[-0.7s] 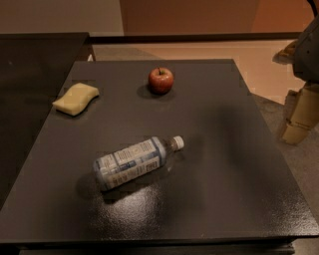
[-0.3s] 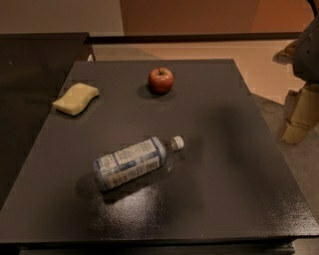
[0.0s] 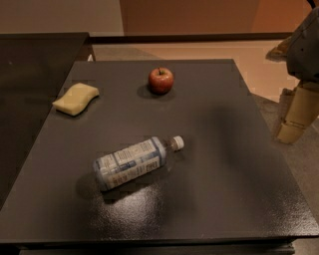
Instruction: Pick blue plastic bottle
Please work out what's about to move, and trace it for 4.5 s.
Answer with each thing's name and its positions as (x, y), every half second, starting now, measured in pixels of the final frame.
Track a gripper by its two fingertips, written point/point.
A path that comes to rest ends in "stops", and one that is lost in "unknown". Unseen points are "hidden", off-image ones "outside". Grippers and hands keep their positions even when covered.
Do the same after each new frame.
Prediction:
blue plastic bottle: (136, 163) (136, 163) (136, 163) (136, 163) (136, 163) (136, 163) (136, 163) (135, 154) (135, 145) (135, 129)
robot gripper: (280, 143)/(267, 57) (246, 152)/(230, 63) (212, 158)/(190, 71) (187, 169)/(158, 88) (173, 180)/(142, 104) (164, 184)/(137, 121) (153, 175)/(140, 143) (153, 165)/(140, 135) (152, 155)/(141, 127) (153, 140)/(141, 111)

